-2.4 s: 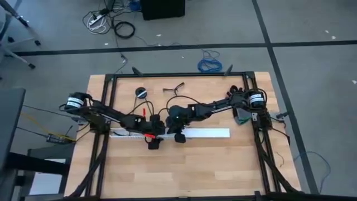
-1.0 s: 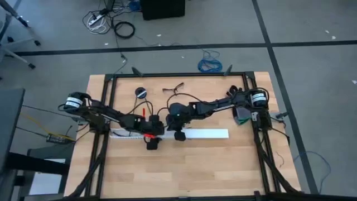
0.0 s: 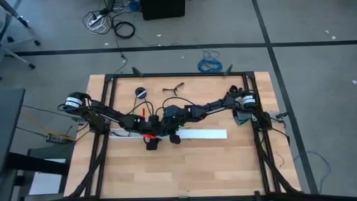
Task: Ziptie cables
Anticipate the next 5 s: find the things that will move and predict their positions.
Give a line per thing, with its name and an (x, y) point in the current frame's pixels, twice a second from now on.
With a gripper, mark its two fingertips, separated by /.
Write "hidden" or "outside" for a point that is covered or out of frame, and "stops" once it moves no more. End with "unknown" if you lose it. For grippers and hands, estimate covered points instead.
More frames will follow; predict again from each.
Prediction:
left gripper: (161, 140)/(162, 126) (162, 139)/(163, 126) (163, 139)/(163, 126) (159, 140)/(160, 127) (153, 140)/(155, 127) (152, 140)/(154, 127) (153, 139)/(154, 127) (155, 139)/(155, 127) (156, 139)/(155, 126) stops
right gripper: (161, 135)/(162, 131) (168, 133)/(168, 129) (168, 135)/(168, 130) (165, 136)/(166, 131) (167, 136)/(167, 132) (165, 136)/(166, 132) (164, 135)/(166, 131) (167, 131)/(168, 127) (169, 131)/(169, 127) (169, 130)/(170, 126) (173, 130)/(173, 126)

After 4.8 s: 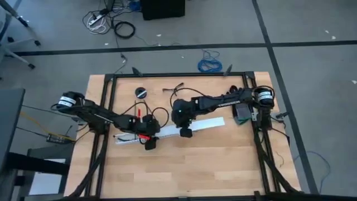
left gripper: (159, 138)/(157, 126) (158, 139)/(157, 126) (157, 140)/(158, 128) (150, 143)/(151, 130) (148, 144)/(148, 132) (148, 144)/(148, 132) (149, 143)/(148, 132) (150, 142)/(149, 132) (154, 142)/(153, 130) (152, 145)/(150, 132) (149, 146)/(148, 133)
right gripper: (177, 127)/(176, 123) (169, 132)/(169, 128) (166, 134)/(166, 130) (166, 134)/(166, 130) (166, 134)/(166, 130) (167, 134)/(167, 130) (169, 134)/(169, 130) (165, 135)/(166, 131) stops

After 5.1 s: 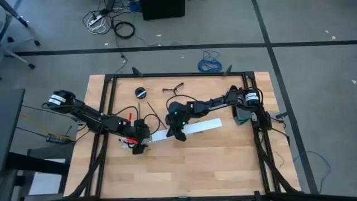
white slotted cable channel: (172, 133) (172, 132) (172, 132) (169, 133) (168, 133) (171, 131) (171, 132) (171, 132) (171, 126) (170, 118) (172, 120)
black and red cable bundle: (158, 135) (159, 135) (159, 135) (157, 135) (154, 136) (156, 135) (157, 135) (158, 135) (160, 130) (160, 124) (161, 125)
black zip tie: (158, 117) (159, 117) (158, 117) (156, 117) (154, 118) (155, 118) (156, 117) (157, 116) (157, 112) (155, 108) (156, 109)
left gripper: (148, 146)/(147, 133) (149, 145)/(147, 133) (149, 144)/(148, 132) (150, 143)/(149, 132) (151, 143)/(149, 132) (149, 145)/(147, 133) (150, 144)/(148, 132) (150, 143)/(149, 132) (154, 139)/(151, 130) (157, 134)/(153, 127) (159, 135)/(154, 127)
right gripper: (167, 136)/(168, 132) (167, 135)/(168, 131) (166, 134)/(167, 130) (166, 135)/(166, 131) (165, 134)/(166, 130) (170, 132)/(170, 128) (167, 132)/(168, 128) (164, 132)/(165, 128) (166, 125)/(167, 121) (171, 119)/(171, 115) (169, 118)/(171, 115)

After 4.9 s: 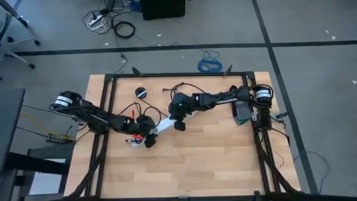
left gripper: (158, 135)/(153, 128) (162, 136)/(155, 125) (160, 135)/(156, 126) (154, 137)/(151, 129) (149, 140)/(146, 133) (147, 141)/(144, 134) (148, 140)/(144, 135) (148, 140)/(144, 136) (148, 141)/(144, 134) (149, 142)/(145, 136) (149, 145)/(146, 138)

